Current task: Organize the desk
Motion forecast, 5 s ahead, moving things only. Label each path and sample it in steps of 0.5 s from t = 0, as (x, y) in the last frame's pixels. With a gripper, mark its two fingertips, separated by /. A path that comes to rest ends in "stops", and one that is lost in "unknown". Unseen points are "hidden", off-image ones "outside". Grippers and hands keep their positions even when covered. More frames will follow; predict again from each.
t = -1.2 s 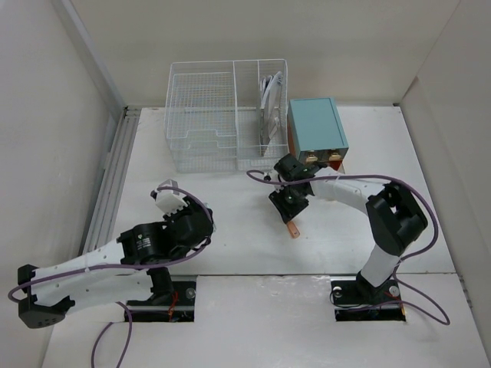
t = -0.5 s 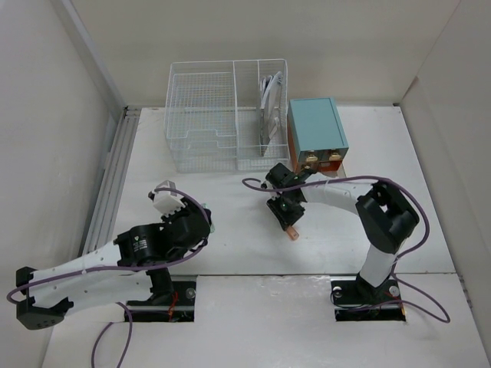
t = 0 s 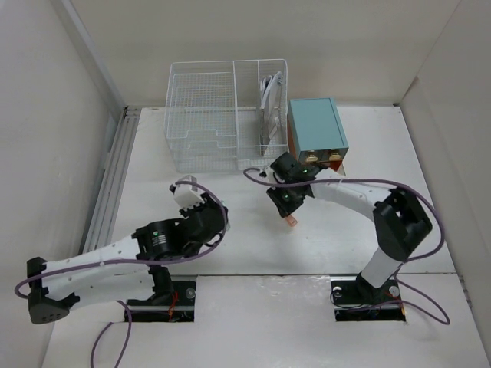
orange highlighter: (286, 214) (327, 169) (332, 175) (333, 179) (334, 179) (334, 179) (334, 178) (334, 177) (334, 176) hidden hidden
pale green highlighter: (226, 217) hidden (308, 184) (315, 180) (323, 179) (328, 177) (327, 178) (326, 177) (326, 177) hidden hidden
clear drawer with gold handle: (333, 181) (333, 181) (333, 181) (333, 181) (333, 181) (333, 181) (333, 180) (333, 179) (332, 177) (331, 171) (328, 163)
robot's left gripper: (218, 211)/(225, 208) (262, 206)/(269, 205) (302, 184)/(310, 184) (313, 175)/(320, 176) (323, 171)/(330, 172) (332, 164)/(338, 166) (332, 164)/(345, 168) (330, 170)/(332, 170) (308, 190)/(310, 191) (299, 188)/(300, 189) (291, 190)/(293, 191)
robot's right gripper: (283, 214)/(288, 211) (321, 163)/(326, 160) (331, 168)/(336, 165) (337, 167)/(338, 167) (357, 166)/(357, 166) (356, 169)/(356, 169) (356, 171)/(356, 171) (346, 189)/(346, 189) (343, 190)/(343, 190) (337, 180)/(337, 180) (331, 175)/(331, 175)

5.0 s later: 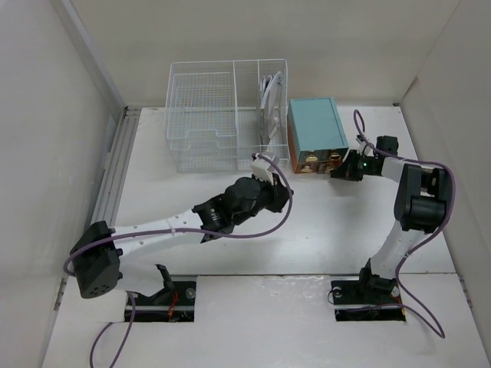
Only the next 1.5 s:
robot's left gripper: (291, 190)/(293, 191) (283, 196)/(285, 197) (261, 192)/(286, 205) (224, 185)/(254, 190)
robot's right gripper: (331, 175)/(331, 175) (330, 175)/(330, 175) (341, 172)/(343, 172) (360, 128)/(393, 119)

